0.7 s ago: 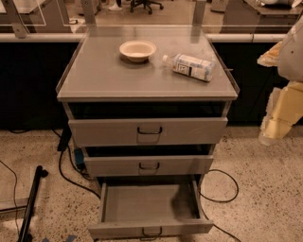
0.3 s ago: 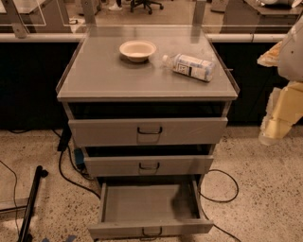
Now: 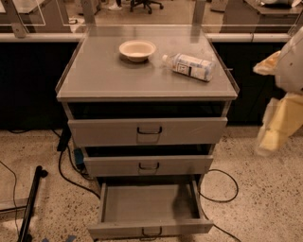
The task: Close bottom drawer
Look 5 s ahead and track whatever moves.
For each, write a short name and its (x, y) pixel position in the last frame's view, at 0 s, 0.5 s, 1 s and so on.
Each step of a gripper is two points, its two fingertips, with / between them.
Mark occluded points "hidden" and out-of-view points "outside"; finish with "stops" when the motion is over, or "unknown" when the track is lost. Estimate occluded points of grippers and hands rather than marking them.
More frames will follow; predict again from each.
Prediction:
white gripper with yellow fingers: (254, 70)/(261, 152) (234, 110)/(239, 182) (222, 143)/(225, 191) (214, 173)/(215, 190) (211, 183)/(212, 190) (208, 186)/(209, 192) (200, 192)/(201, 198) (199, 202)/(200, 207) (198, 211)/(200, 216) (196, 212)/(198, 217) (193, 215)/(195, 220)

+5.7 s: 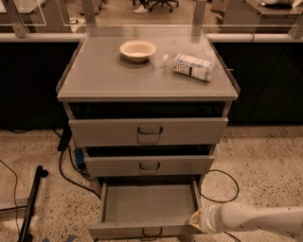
grey drawer with black handle: (151, 208) (151, 208) (151, 208) (151, 208) (151, 208) (151, 207) (151, 207) (151, 207) (151, 203) (150, 192) (149, 186)
white gripper with yellow fingers: (190, 220)/(192, 224) (189, 224)/(191, 228) (189, 227)/(191, 232) (187, 229)/(189, 233) (185, 231)/(187, 235) (182, 229)/(184, 234) (181, 229)/(183, 233) (182, 228)/(182, 234) (182, 221)/(177, 240) (178, 203)/(171, 235) (174, 192)/(169, 228)

